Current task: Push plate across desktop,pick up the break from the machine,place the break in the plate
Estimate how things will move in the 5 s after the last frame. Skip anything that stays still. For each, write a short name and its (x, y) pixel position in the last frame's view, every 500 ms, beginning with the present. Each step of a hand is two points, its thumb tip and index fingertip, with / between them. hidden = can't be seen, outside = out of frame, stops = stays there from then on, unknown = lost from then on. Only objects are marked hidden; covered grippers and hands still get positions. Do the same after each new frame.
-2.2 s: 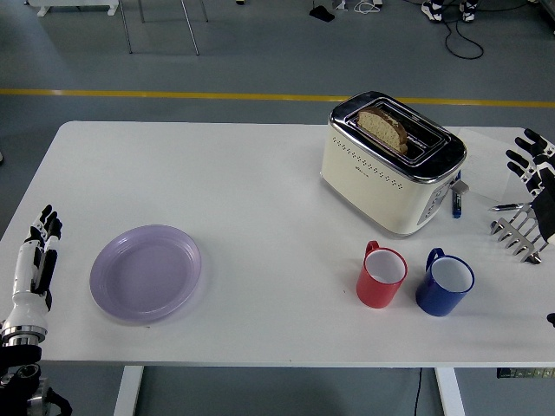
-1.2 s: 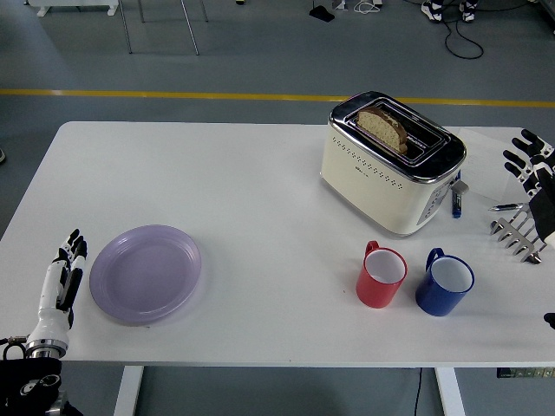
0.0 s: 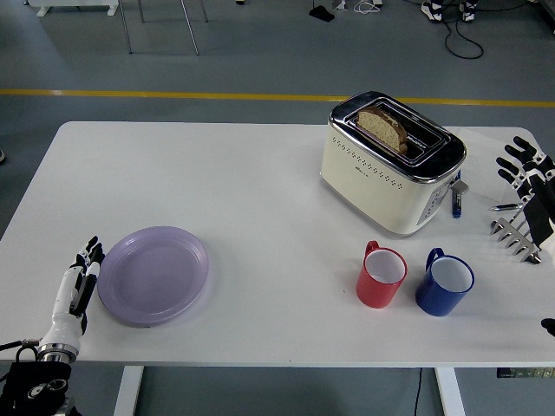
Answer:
purple plate: (153, 276) (162, 277) (177, 280) (198, 283) (215, 288) (235, 294) (249, 297) (264, 302) (278, 306) stops
left robot hand: (95, 259)/(95, 237) (104, 259)/(106, 237) (117, 260)/(122, 236) (131, 259)/(139, 235) (146, 263)/(157, 239) (160, 267)/(173, 243) (170, 270)/(187, 247) (179, 275)/(202, 253) (189, 277)/(217, 257) (173, 263)/(198, 241) (118, 226)/(135, 201)
right robot hand: (526, 166)/(515, 138) (525, 167)/(513, 139) (522, 166)/(512, 138) (519, 167)/(508, 139) (519, 166)/(507, 138) (518, 166)/(506, 138) (517, 166)/(506, 138) (516, 167)/(505, 139) (515, 167)/(504, 140) (515, 164)/(504, 137) (503, 132)/(497, 106)

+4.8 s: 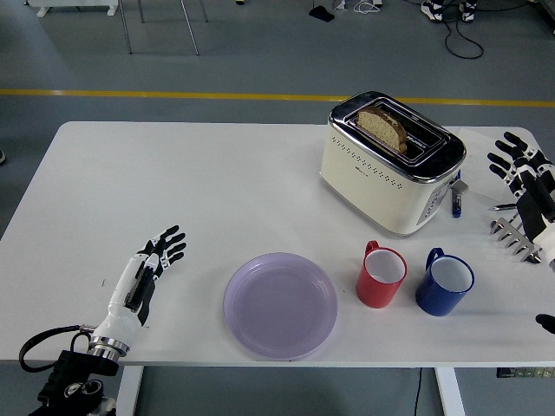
slice of bread: (380, 146) (380, 146) (380, 146) (380, 146) (380, 146) (380, 146) (379, 146) (388, 135) (391, 76) (360, 90) (309, 229)
left robot hand: (157, 251)/(177, 227) (59, 188)/(72, 163) (55, 191)/(68, 166) (60, 187)/(74, 166) (62, 185)/(78, 167) (63, 182)/(80, 163) (62, 181)/(80, 162) (60, 179)/(76, 160) (59, 181)/(76, 162) (57, 181)/(74, 162) (55, 180)/(70, 161)
right robot hand: (516, 161)/(505, 134) (483, 88)/(486, 63) (388, 112)/(400, 50) (364, 120)/(366, 65) (364, 138)/(373, 90) (371, 136)/(378, 102) (368, 127)/(375, 108) (384, 110)/(387, 94) (390, 45)/(394, 32) (358, 58)/(361, 51) (300, 196)/(296, 179)

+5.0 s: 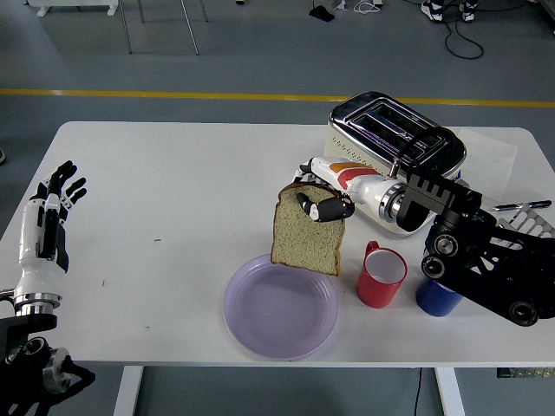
purple plate: (281, 306) (281, 306) (283, 309) (283, 310) (284, 317) (284, 317) (286, 316) (289, 311) (290, 308) (290, 308) (286, 316)
slice of bread: (309, 229) (311, 273) (299, 281) (283, 302) (286, 295) (294, 262) (295, 254) (291, 235) (291, 230) (290, 277) (286, 293)
left robot hand: (55, 180)/(70, 161) (53, 184)/(68, 166) (55, 186)/(69, 169) (58, 190)/(73, 172) (63, 193)/(78, 178) (68, 197)/(83, 180) (71, 200)/(86, 183) (72, 197)/(86, 181) (69, 195)/(84, 178) stops
right robot hand: (300, 196)/(296, 179) (302, 243)/(297, 226) (291, 248)/(289, 232) (276, 267)/(272, 251) (284, 261)/(280, 246) (297, 229)/(294, 216) (298, 222)/(295, 208) (299, 205)/(297, 191) (297, 198)/(296, 183) (286, 242)/(283, 228) (281, 259)/(276, 244)

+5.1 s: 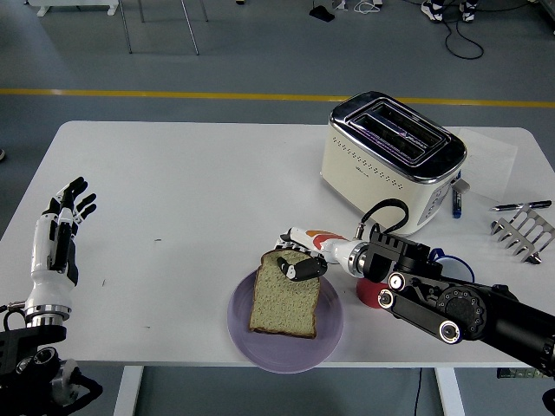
slice of bread: (285, 294) (276, 306) stops
right robot hand: (280, 260)/(276, 245) (279, 252)/(268, 219) (269, 209)/(258, 165) (302, 145)/(292, 106) (401, 80)/(389, 45) (498, 90)/(492, 57) (518, 94)/(512, 60) (524, 96)/(517, 63) stops

